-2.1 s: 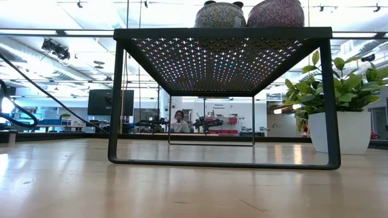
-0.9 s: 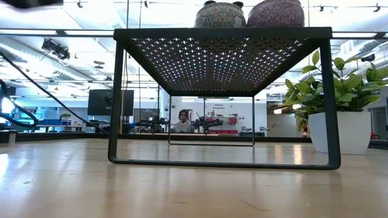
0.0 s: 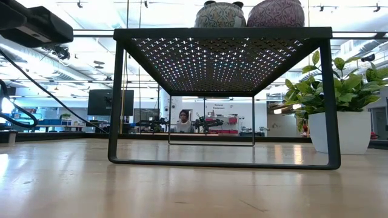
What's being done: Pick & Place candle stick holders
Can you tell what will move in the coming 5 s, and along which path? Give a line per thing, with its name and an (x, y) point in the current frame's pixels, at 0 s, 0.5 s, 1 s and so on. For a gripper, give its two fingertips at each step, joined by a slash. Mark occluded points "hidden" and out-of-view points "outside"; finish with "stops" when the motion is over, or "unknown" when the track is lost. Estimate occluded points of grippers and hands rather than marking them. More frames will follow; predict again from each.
white and purple patterned tin: hidden hidden hidden hidden hidden hidden hidden hidden hidden (65, 1) (111, 6)
robot's left gripper: outside outside outside outside outside outside outside outside outside outside (139, 24)/(139, 24)

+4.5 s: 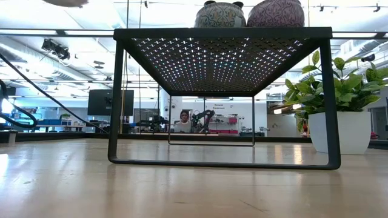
white and purple patterned tin: (65, 1) (111, 6) (157, 12) (167, 14) stops
robot's left gripper: outside (139, 24)/(139, 24) (166, 29)/(166, 29) (167, 29)/(167, 29) (169, 29)/(168, 27) (171, 33)/(170, 26) outside outside outside outside outside

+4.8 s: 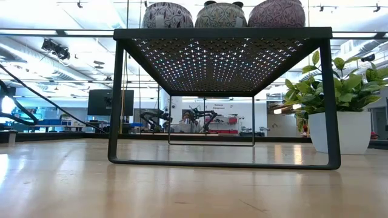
black candlestick holder: hidden hidden hidden hidden hidden hidden hidden hidden (69, 31) (109, 31) hidden

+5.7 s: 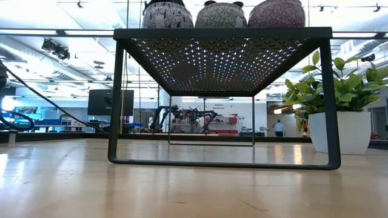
robot's left gripper: (185, 21)/(189, 16) (188, 32)/(192, 29) (184, 34)/(188, 30) (189, 33)/(194, 28) (190, 32)/(196, 25) (181, 17)/(189, 5) outside (111, 4)/outside (95, 22)/(87, 7) (100, 52)/(93, 40) (116, 64)/(110, 53)
robot's right gripper: outside outside outside outside outside outside outside outside outside (316, 28)/(319, 34) (310, 26)/(314, 29)

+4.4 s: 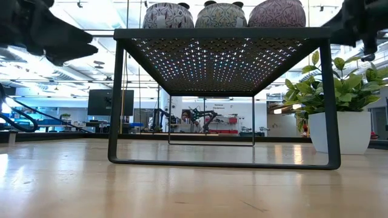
robot's left gripper: (98, 48)/(91, 36) (114, 62)/(108, 52) (116, 66)/(107, 53) (114, 73)/(103, 61) (114, 71)/(103, 58) (112, 35)/(97, 19) (111, 42)/(96, 21) (102, 22)/outside outside (99, 49)/(84, 36) (101, 53)/(90, 36)
robot's right gripper: (315, 33)/(318, 37) (317, 30)/(321, 33) (294, 46)/(297, 47) (277, 66)/(278, 68) (295, 74)/(295, 77) (302, 57)/(302, 61) (301, 62)/(302, 65) stops

